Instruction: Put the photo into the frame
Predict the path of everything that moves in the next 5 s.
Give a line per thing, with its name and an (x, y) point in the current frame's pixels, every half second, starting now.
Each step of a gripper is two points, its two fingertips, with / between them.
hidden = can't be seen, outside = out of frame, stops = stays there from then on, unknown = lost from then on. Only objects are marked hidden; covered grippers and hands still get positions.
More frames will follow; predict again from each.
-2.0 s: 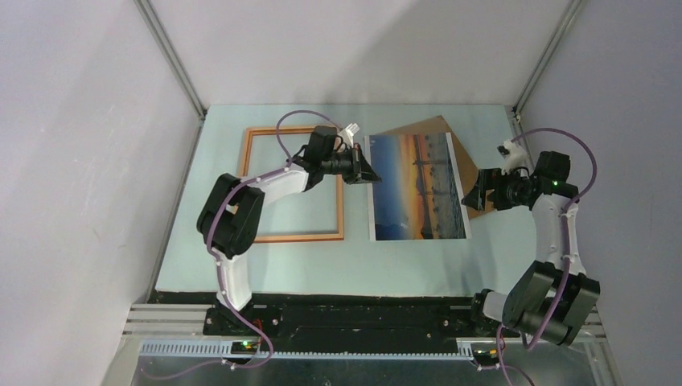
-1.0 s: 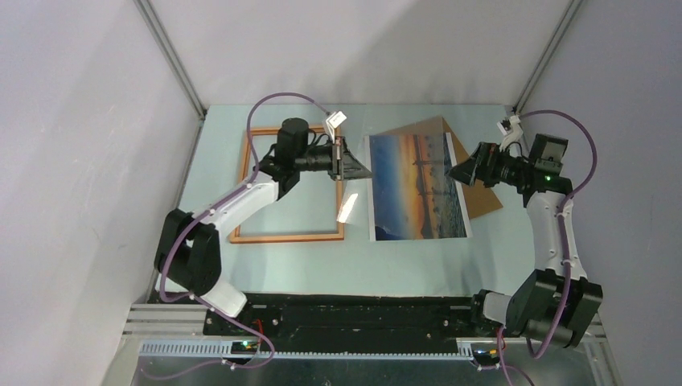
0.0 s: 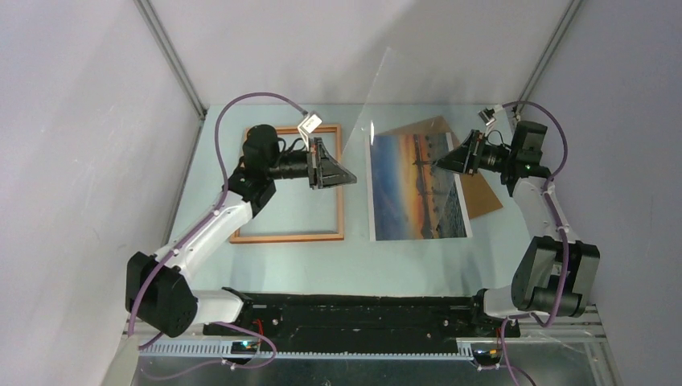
clear glazing sheet: (410, 147) (412, 145) (412, 148) (412, 150) (412, 152) (413, 154) (414, 154) (416, 155) (406, 157) (396, 160) (386, 163)
robot's left gripper: (357, 179)/(357, 179) (353, 173)/(353, 173) (353, 163)/(353, 163) (354, 160)/(354, 160) (361, 159)/(361, 159) (362, 160)/(362, 160) (362, 162)/(363, 161) (351, 169)/(362, 163) (293, 150)/(312, 145) (235, 183)/(259, 173) (234, 197)/(254, 188)
robot's right gripper: (431, 163)/(436, 163) (440, 163)/(443, 160) (442, 162)/(444, 160) (445, 158)/(447, 158) (443, 157)/(444, 157) (445, 156)/(446, 156) (446, 156)/(446, 156) (447, 154)/(447, 154) (436, 155)/(436, 155) (414, 155)/(414, 155) (409, 160)/(409, 160)

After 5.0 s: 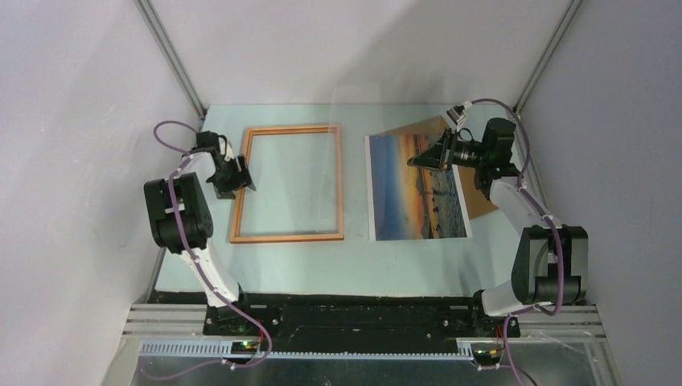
wooden picture frame: (290, 183) (296, 182) (299, 181) (312, 187) (325, 193) (341, 201) (346, 206) stops
clear glazing sheet: (385, 163) (385, 163) (385, 164) (384, 165) (380, 170) (371, 181) (356, 193) (351, 196) (350, 196) stops
sunset photo: (417, 187) (417, 187) (417, 187) (418, 187) (428, 188) (443, 189) stops
brown backing board: (434, 174) (434, 174) (434, 174) (435, 174) (440, 175) (448, 177) stops
robot's left gripper: (235, 197)/(254, 189) (244, 196)/(250, 193) (249, 197)/(253, 195) (260, 202)/(264, 201) (271, 207)/(274, 206) (288, 212)/(291, 211) (292, 216)/(298, 215) (284, 212)/(300, 209) (273, 211)/(289, 206) (277, 211)/(290, 207) (288, 214)/(294, 211)
robot's right gripper: (408, 161)/(408, 161) (408, 163)/(408, 163) (408, 164)/(408, 164) (408, 164)/(408, 164) (407, 165)/(407, 165) (402, 169)/(402, 169) (389, 172)/(389, 172) (384, 172)/(384, 172) (383, 173)/(383, 173) (380, 179)/(380, 179) (376, 181)/(376, 181)

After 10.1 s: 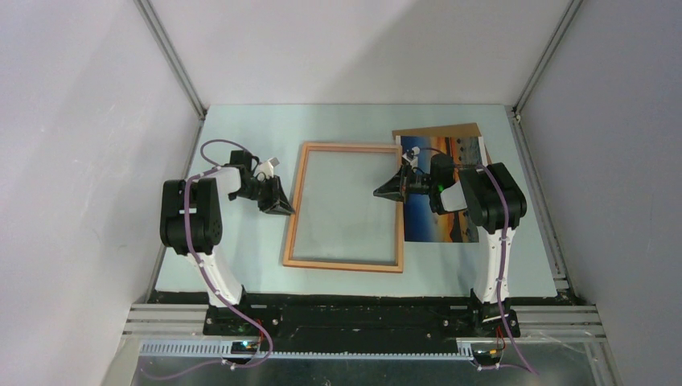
robot's left gripper: (293, 213)/(295, 212) (293, 213)/(295, 212) (293, 213)/(295, 212) (292, 213)/(295, 212) (292, 213)/(294, 212) (290, 216)/(293, 214) (286, 223)/(291, 222) (283, 224)/(291, 222) (278, 222)/(291, 219) (275, 204)/(293, 203) (310, 190)/(327, 193)

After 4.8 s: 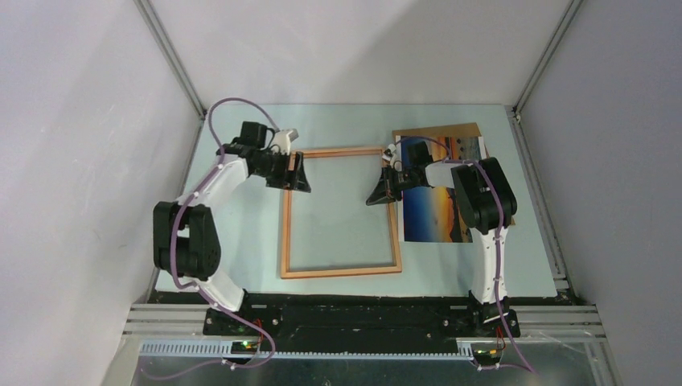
robot's left gripper: (293, 188)/(310, 190) (328, 198)/(344, 202) (342, 205)/(357, 210) (344, 205)/(359, 210) (344, 206)/(359, 210) (344, 206)/(359, 210) (344, 205)/(359, 210) (342, 204)/(358, 208) (313, 177)/(336, 183) (270, 189)/(292, 190) (274, 198)/(289, 198)
robot's right gripper: (367, 203)/(367, 203) (367, 204)/(367, 204) (367, 204)/(367, 204) (367, 204)/(367, 204) (365, 203)/(369, 205) (370, 201)/(377, 204) (384, 193)/(391, 195) (393, 184)/(402, 184) (400, 191)/(410, 187) (404, 195)/(415, 190) (408, 194)/(419, 190)

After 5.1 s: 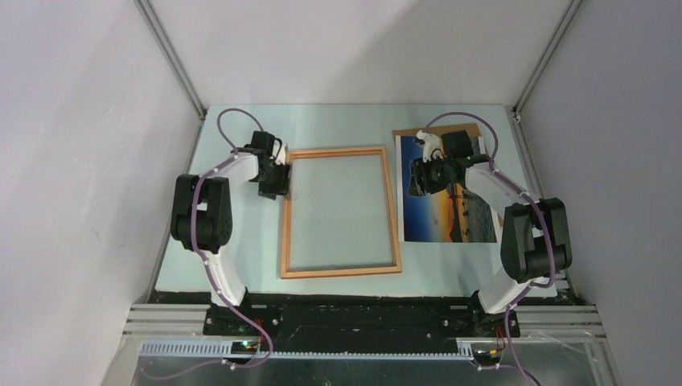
wooden picture frame: (340, 212) (336, 210) (330, 204) (328, 198) stops
clear glazing sheet: (340, 212) (336, 210) (330, 204) (328, 198) stops
robot's left gripper: (275, 198)/(289, 198) (281, 196)/(286, 195) (281, 189)/(281, 189) (278, 183)/(278, 183) (268, 184)/(287, 179) (285, 165)/(308, 162) (356, 160)/(378, 165) (385, 181)/(405, 185) (392, 192)/(411, 193) (400, 198)/(417, 196) (400, 201)/(417, 199)
robot's right gripper: (408, 194)/(419, 190) (408, 193)/(419, 190) (423, 189)/(435, 186) (454, 185)/(468, 184) (479, 192)/(497, 193) (485, 204)/(505, 207) (483, 208)/(500, 211) (484, 208)/(501, 211) (484, 207)/(500, 211) (481, 207)/(495, 210) (478, 206)/(492, 209)

